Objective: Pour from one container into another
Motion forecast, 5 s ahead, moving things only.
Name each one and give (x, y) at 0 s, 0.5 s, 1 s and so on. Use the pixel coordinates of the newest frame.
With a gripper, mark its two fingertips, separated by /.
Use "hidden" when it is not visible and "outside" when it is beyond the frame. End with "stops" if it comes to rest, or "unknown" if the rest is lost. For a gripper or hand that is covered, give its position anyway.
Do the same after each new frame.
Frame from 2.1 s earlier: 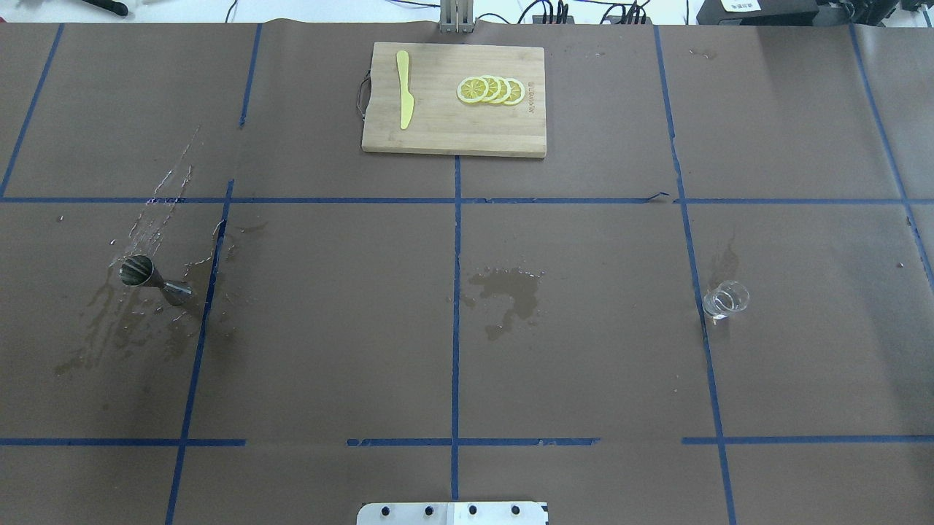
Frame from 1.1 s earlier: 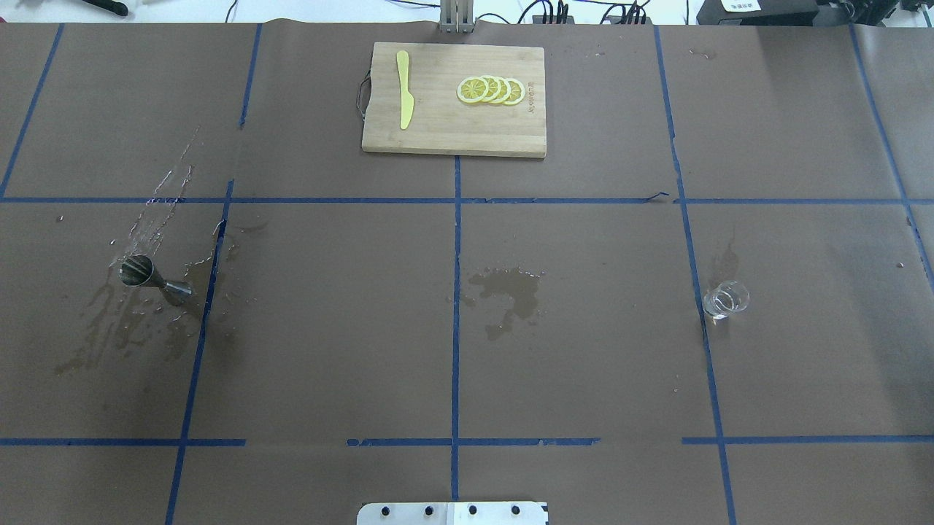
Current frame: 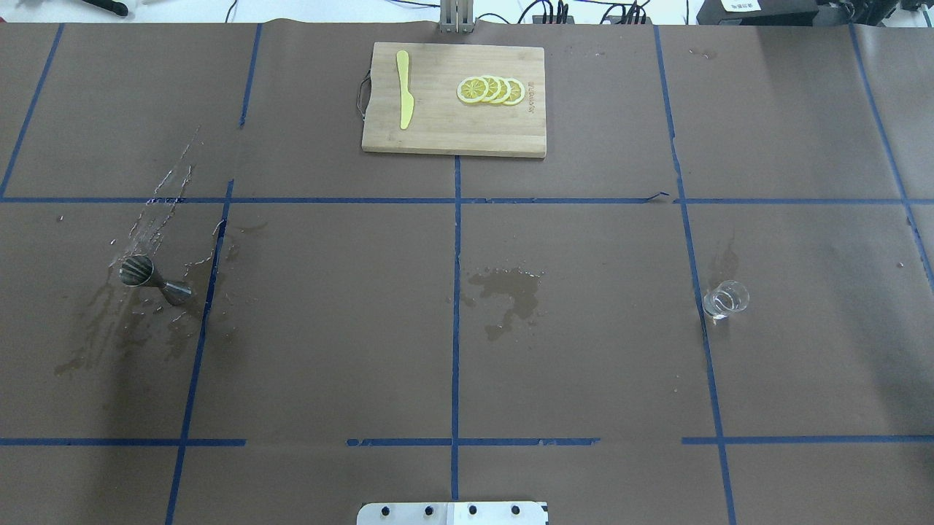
robot's left gripper: outside outside outside (77, 145)/(122, 168) (112, 189)/(160, 208) (115, 224)/(167, 242) (121, 245)/(173, 261) (125, 266)/(176, 280) (132, 278)/(181, 292) (143, 281)/(186, 292) (155, 280)/(180, 287)

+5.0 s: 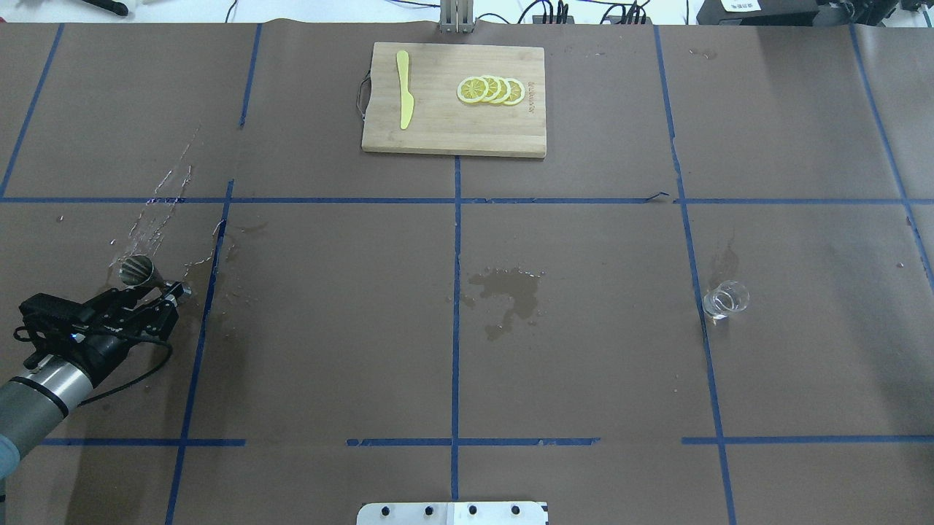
steel jigger: (155, 280) (155, 280) (155, 280) (154, 280) (152, 277) (150, 272) (163, 267) (217, 263) (271, 259) (346, 242) (433, 216)
robot's left gripper: (155, 280)/(180, 287) (153, 281)/(179, 287) (153, 279)/(179, 285) (150, 276)/(176, 282) (158, 276)/(169, 279) (156, 268)/(167, 271) (165, 269)/(175, 276) (205, 291)/(212, 301) (266, 279)/(269, 292) (358, 241)/(361, 254) (441, 218)/(444, 230)

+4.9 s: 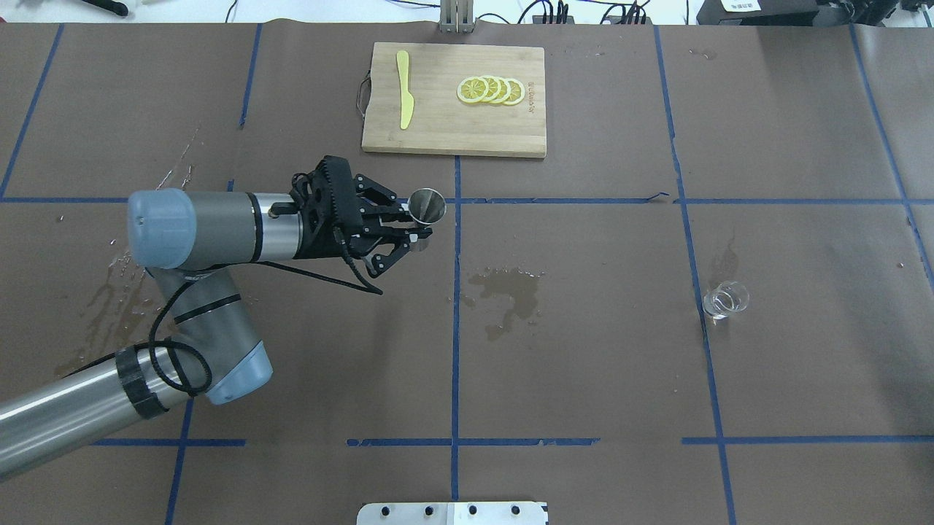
steel jigger: (423, 216) (460, 218) (470, 226) stops
robot's left gripper: (423, 221)/(426, 234) (464, 221)/(467, 234) (469, 230)/(472, 243) stops
robot's right gripper: outside outside (901, 171)/outside (774, 205)/(836, 218) (716, 240)/(777, 251) (706, 257)/(767, 265) (706, 269)/(764, 277) (704, 280)/(761, 287) (697, 288)/(754, 293) stops

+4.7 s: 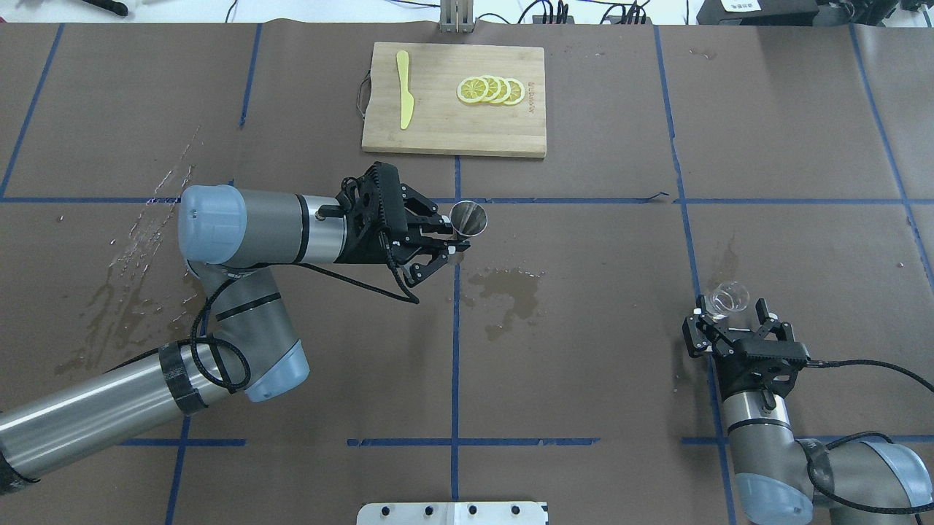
small clear glass cup: (725, 300) (726, 300) (725, 299) (722, 279) (712, 243) (687, 210) (652, 188) (606, 185) (563, 189) (542, 198) (522, 205)
robot's right gripper: (697, 293)/(752, 297) (701, 291)/(738, 294) (701, 289)/(731, 291) (697, 266)/(728, 269) (687, 230)/(720, 231) (667, 202)/(701, 201) (625, 182)/(661, 177) (581, 180)/(617, 171) (539, 187)/(574, 175) (520, 200)/(555, 186) (506, 206)/(539, 190)

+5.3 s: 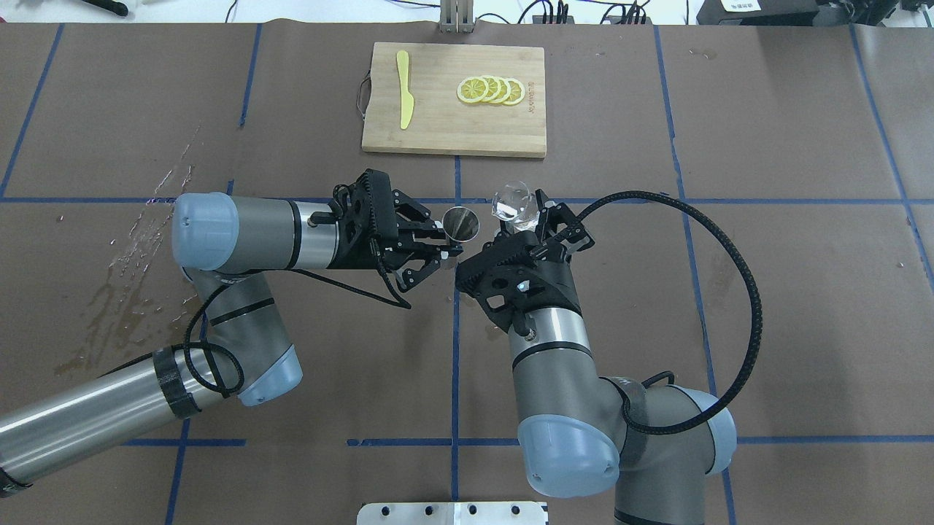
small clear glass cup: (514, 207) (509, 207) (505, 206) (498, 201) (492, 197) (489, 192) (490, 188) stops
robot's right gripper: (502, 207)/(534, 189) (497, 206)/(528, 187) (494, 206)/(524, 187) (488, 204)/(517, 184) (485, 200)/(513, 179) (489, 190)/(512, 166) (492, 189)/(510, 163) (494, 187)/(509, 160) (496, 185)/(509, 158) (496, 184)/(509, 157) (487, 185)/(508, 159)

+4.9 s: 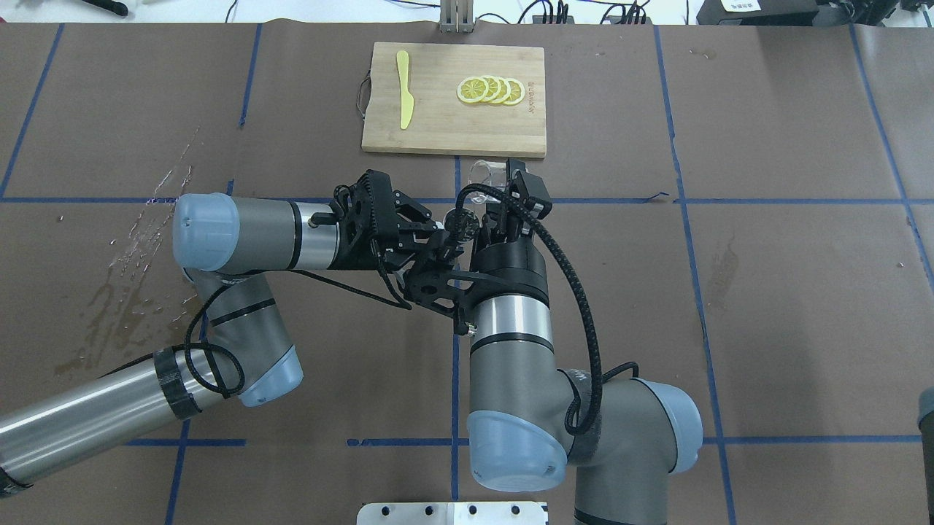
steel jigger: (457, 233) (457, 233) (457, 233) (431, 231) (405, 228) (364, 223) (282, 229) (200, 236) (121, 239) (128, 265) (120, 274)
small clear glass cup: (492, 181) (489, 181) (489, 178) (503, 174) (517, 170) (527, 168) stops
robot's left gripper: (459, 239)/(462, 251) (459, 239)/(462, 251) (459, 239)/(462, 252) (455, 235)/(458, 248) (424, 236)/(427, 248) (378, 225)/(381, 237) (310, 238)/(314, 250) (228, 248)/(232, 260) (143, 239)/(149, 249) (145, 261)/(152, 270) (135, 270)/(144, 277)
robot's right gripper: (490, 184)/(509, 157) (484, 186)/(509, 161) (482, 182)/(511, 158) (497, 180)/(528, 157) (511, 171)/(543, 150) (517, 172)/(549, 150) stops

